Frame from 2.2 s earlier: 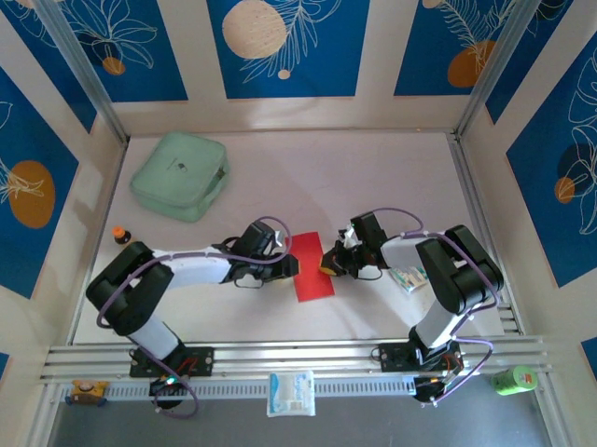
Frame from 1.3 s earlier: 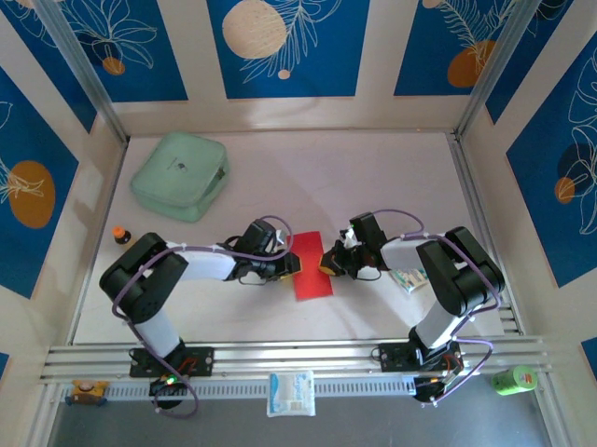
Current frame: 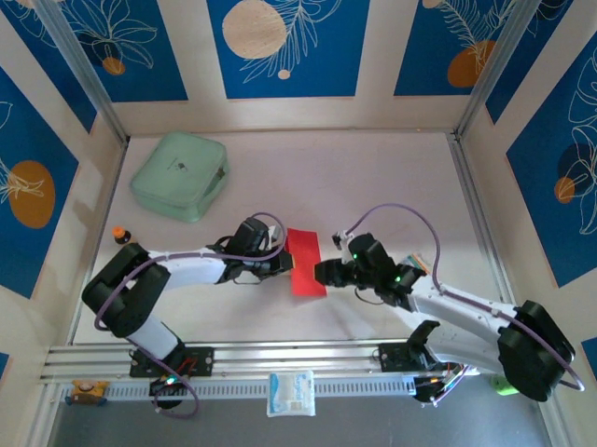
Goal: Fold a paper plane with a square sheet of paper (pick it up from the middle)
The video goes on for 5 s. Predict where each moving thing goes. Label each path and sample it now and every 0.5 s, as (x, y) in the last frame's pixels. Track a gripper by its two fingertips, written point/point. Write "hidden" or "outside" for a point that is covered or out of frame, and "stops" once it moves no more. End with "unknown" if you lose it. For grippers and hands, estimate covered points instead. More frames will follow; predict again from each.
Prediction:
red sheet of paper: (306, 263) (300, 258) (300, 258) (300, 258) (300, 256) (298, 261) (300, 271) stops
robot's left gripper: (293, 265)/(293, 265) (290, 261)/(291, 260) (290, 261)/(291, 260) (290, 261)/(291, 260) (290, 261)/(291, 261) (276, 260)/(284, 256) (282, 251)/(285, 250) (298, 253)/(299, 253) (300, 261)/(301, 261) stops
robot's right gripper: (316, 268)/(328, 266) (303, 297)/(311, 284) (291, 290)/(299, 276) (293, 285)/(298, 277) (298, 282)/(298, 281) (303, 280)/(303, 280) (296, 290)/(296, 290) (296, 295)/(297, 294) (301, 291)/(301, 291) (312, 284)/(312, 284) (316, 286)/(316, 286)

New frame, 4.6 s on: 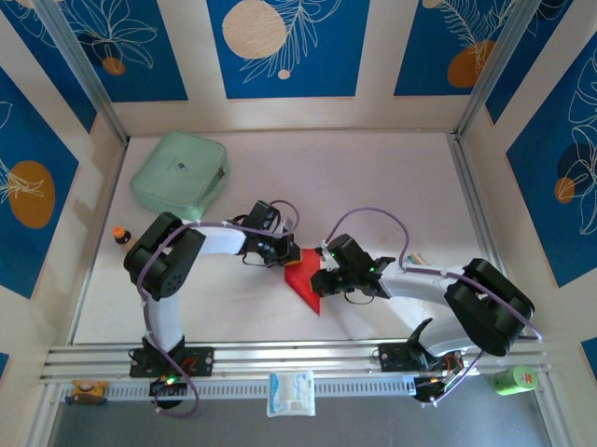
robot's left gripper: (301, 261)/(301, 261) (301, 261)/(301, 261) (300, 261)/(301, 261) (300, 261)/(301, 261) (300, 261)/(301, 261) (300, 261)/(301, 261) (300, 261)/(301, 261) (296, 259)/(301, 257) (291, 267)/(291, 267) (303, 280)/(304, 280) (302, 284)/(302, 284)

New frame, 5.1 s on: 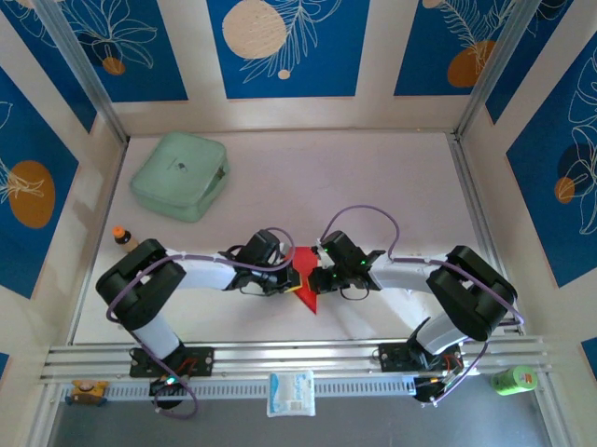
robot's right gripper: (312, 283)/(312, 283) (312, 283)/(313, 283) (306, 281)/(308, 281) (302, 298)/(302, 298) (307, 308)/(308, 307) (315, 317)/(315, 317) (302, 301)/(302, 301) (315, 315)/(315, 315) (306, 299)/(306, 299) stops

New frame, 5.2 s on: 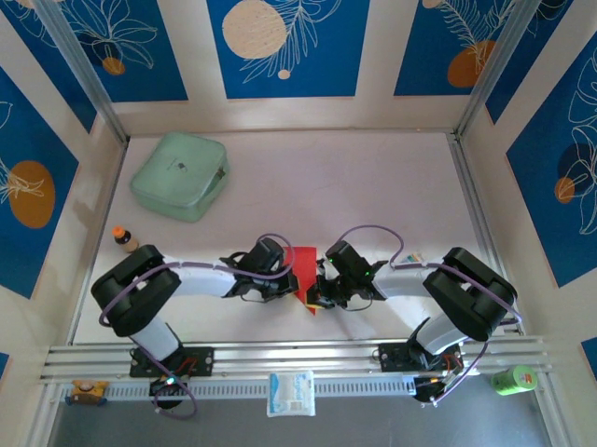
robot's left gripper: (296, 288)/(296, 288) (287, 282)/(288, 281) (279, 276)/(280, 276) (276, 270)/(277, 270) (291, 278)/(291, 278) (291, 278)/(292, 278) (291, 278)/(292, 278) (286, 280)/(287, 279) (263, 267)/(273, 261) (263, 271)/(273, 265) (273, 269)/(284, 261)
robot's right gripper: (308, 303)/(308, 303) (307, 303)/(308, 303) (307, 303)/(308, 303) (307, 303)/(308, 303) (309, 303)/(309, 303) (296, 295)/(296, 295) (315, 312)/(315, 312) (327, 291)/(331, 293) (308, 276)/(317, 279) (312, 272)/(312, 272) (315, 272)/(315, 272)

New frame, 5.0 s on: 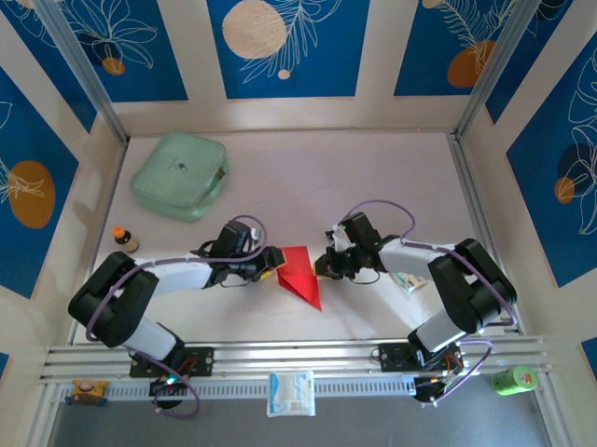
robot's left gripper: (273, 269)/(284, 261) (287, 261)/(289, 260) (285, 257)/(285, 257) (288, 257)/(291, 254) (291, 254)/(294, 251) (290, 257)/(292, 255) (291, 256)/(291, 256) (291, 256)/(291, 256) (291, 256)/(292, 254) (277, 256)/(287, 247) (276, 256)/(283, 250)
robot's right gripper: (315, 272)/(315, 272) (314, 267)/(323, 269) (316, 291)/(325, 284) (307, 291)/(315, 281) (305, 287)/(312, 277) (305, 286)/(311, 278) (307, 284)/(311, 278) (309, 283)/(312, 280) (311, 281)/(311, 280) stops

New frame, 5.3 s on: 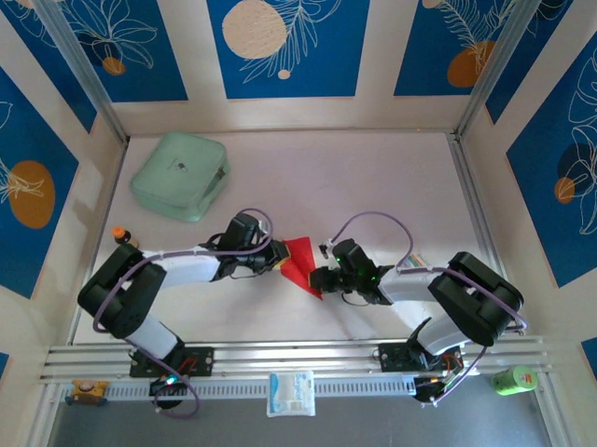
red sheet of paper: (299, 264) (300, 266) (301, 266) (300, 267) (299, 267) (294, 268) (296, 269) (295, 270) (291, 274) (287, 276) (285, 274)
robot's left gripper: (286, 259)/(289, 256) (295, 261)/(297, 260) (292, 268)/(293, 268) (291, 269)/(291, 268) (289, 270)/(290, 269) (283, 262)/(292, 255) (279, 262)/(289, 254) (286, 261)/(293, 256) (279, 262)/(295, 251) (276, 264)/(286, 257) (280, 262)/(281, 261)
robot's right gripper: (311, 278)/(311, 278) (312, 281)/(312, 281) (313, 280)/(313, 280) (313, 280)/(313, 280) (312, 281)/(313, 281) (307, 275)/(307, 275) (309, 279)/(310, 279) (309, 280)/(309, 280) (304, 280)/(305, 280) (303, 287)/(304, 286) (301, 290)/(306, 284)

